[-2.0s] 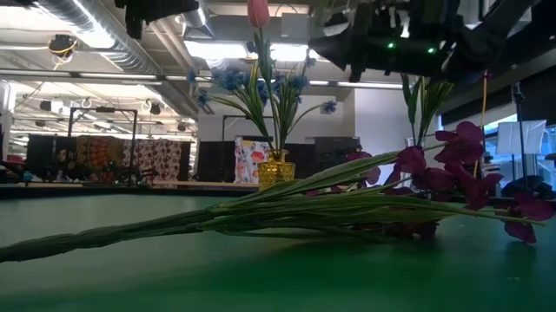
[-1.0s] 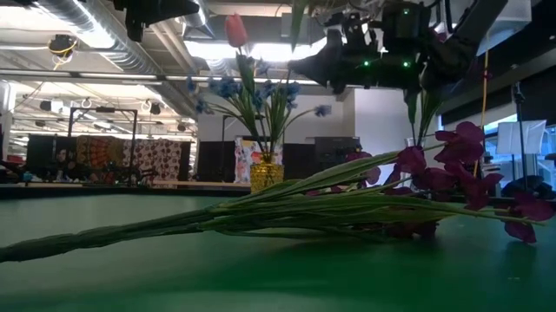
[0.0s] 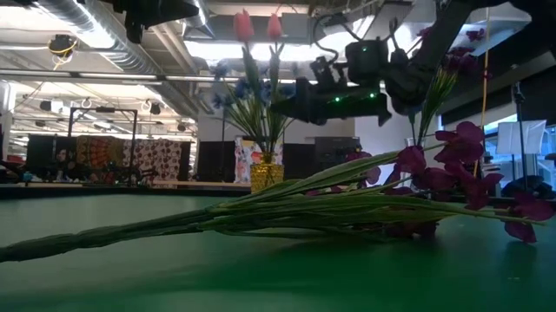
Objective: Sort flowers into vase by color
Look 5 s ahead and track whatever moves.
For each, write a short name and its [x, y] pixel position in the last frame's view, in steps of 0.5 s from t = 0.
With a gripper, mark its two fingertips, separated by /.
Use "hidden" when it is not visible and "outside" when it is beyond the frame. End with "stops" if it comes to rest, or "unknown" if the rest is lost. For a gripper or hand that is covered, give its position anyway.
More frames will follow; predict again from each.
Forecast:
pink tulip: [273, 81] [270, 90] [270, 88] [277, 84] [284, 84] stops
robot's left gripper: [200, 10]/outside [200, 11]/outside [200, 11]/outside [199, 12]/outside outside outside [255, 80]/[265, 42] [245, 181]/[268, 152] [218, 233]/[236, 234] [256, 153]/[257, 152] outside
robot's right gripper: [271, 108]/[271, 108] [269, 120]/[269, 120] [266, 114]/[267, 117] [283, 103]/[284, 114] [308, 80]/[307, 93] [357, 33]/[351, 51] outside/[390, 7] outside/[393, 16] outside/[393, 17] outside outside

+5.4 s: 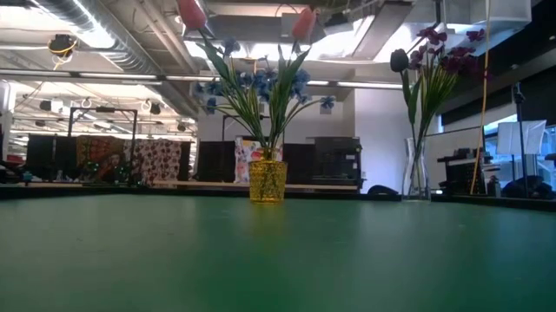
purple flower bunch: hidden hidden hidden hidden hidden [427, 9] [425, 19] [422, 31] [417, 44] [413, 57] [412, 73]
robot's right gripper: outside outside outside outside outside outside outside outside [405, 33]/[406, 33] [401, 65]/[402, 66] [396, 77]/[397, 77]

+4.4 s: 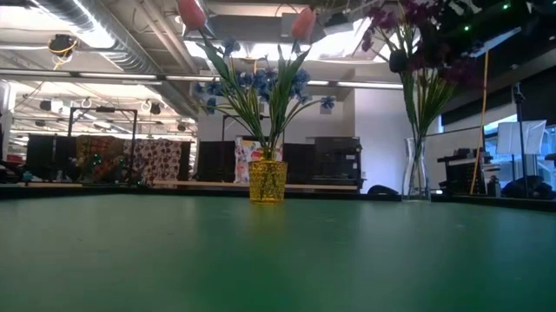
purple flower bunch: [414, 54] [412, 70] [412, 70] [414, 68] [413, 74] [408, 75] [401, 93] [398, 99] stops
robot's right gripper: [401, 66]/[402, 66] [397, 74]/[398, 74] [394, 72]/[395, 73] [398, 74]/[399, 75] [401, 77]/[408, 80] [412, 59]/[423, 65] [423, 66]/[437, 70] [413, 40]/[423, 48] [421, 8]/[425, 19] outside [386, 8]/[391, 18]

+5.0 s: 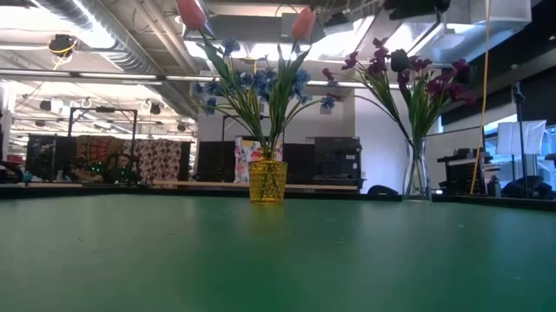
robot's left gripper: outside outside outside outside outside outside outside [180, 22]/[180, 22] [155, 21]/[155, 21] [157, 25]/[157, 25] [157, 56]/[157, 56]
robot's right gripper: [386, 8]/[391, 18] [394, 55]/[407, 54] [397, 78]/[408, 75] [396, 46]/[401, 51] [430, 6]/[424, 19] [431, 16]/[424, 27] [426, 44]/[426, 45] [436, 54]/[436, 54] [449, 45]/[449, 45] [450, 50]/[450, 50] [451, 65]/[451, 65]

